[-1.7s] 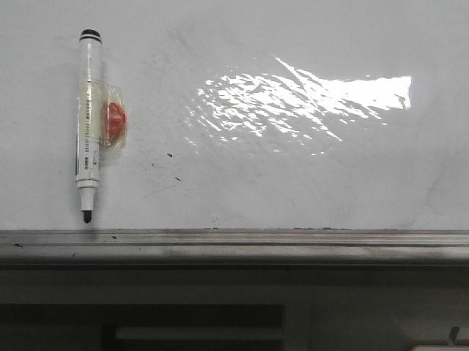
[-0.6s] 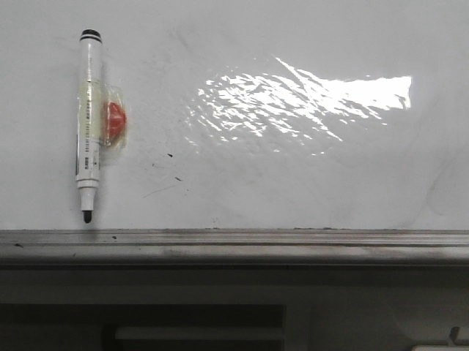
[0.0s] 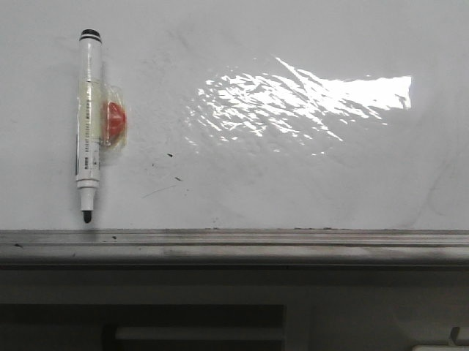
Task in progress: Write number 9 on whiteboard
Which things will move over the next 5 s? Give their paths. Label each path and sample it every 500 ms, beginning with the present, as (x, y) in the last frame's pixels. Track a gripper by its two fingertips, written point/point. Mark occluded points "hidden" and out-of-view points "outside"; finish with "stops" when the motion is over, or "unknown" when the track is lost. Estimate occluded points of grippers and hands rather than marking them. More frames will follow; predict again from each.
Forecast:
white marker with taped red magnet: (89, 124) (89, 124) (89, 124) (89, 124) (96, 111) (108, 97) (104, 128) (106, 136) (196, 126) (333, 111) (364, 11)
left gripper: outside outside outside (74, 132)/(31, 161) (104, 152)/(72, 167) (99, 174)/(86, 156) (84, 223)/(83, 182) (84, 235)/(84, 192) (56, 165)/(60, 124) (14, 58)/(25, 19) outside
right gripper: outside outside outside outside outside outside (238, 38)/(291, 14) (64, 120)/(123, 84) (161, 122)/(200, 94) (300, 69)/(337, 54) outside

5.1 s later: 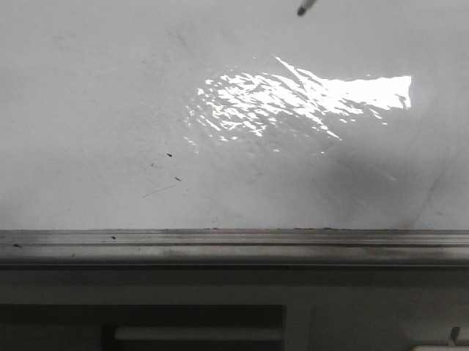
white marker with taped red magnet: (353, 0) (383, 0) (376, 2) (370, 5) (363, 7) (387, 99) (362, 61) (287, 32) (239, 42) (219, 42) (216, 59)
left gripper: outside outside outside outside outside outside (10, 73)/(7, 45) (115, 102)/(109, 66) (208, 137)/(192, 94) (237, 165)/(210, 118) (237, 174)/(208, 129)
right gripper: outside outside outside outside outside (377, 110)/(410, 106) outside (248, 7)/(282, 0) outside outside outside

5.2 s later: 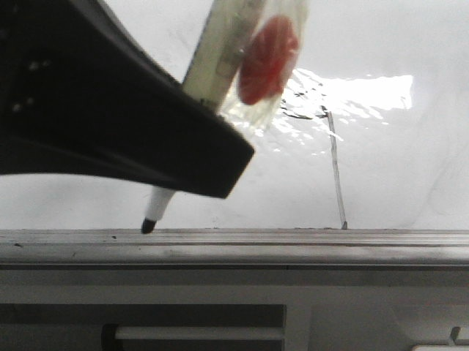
white marker with taped red magnet: (217, 64) (158, 44) (157, 76) (157, 94) stops
left gripper: (240, 173)/(209, 130) (188, 93)/(158, 84) (180, 131)/(202, 78) (181, 136)/(209, 74) (191, 104)/(111, 102) outside outside outside outside outside outside

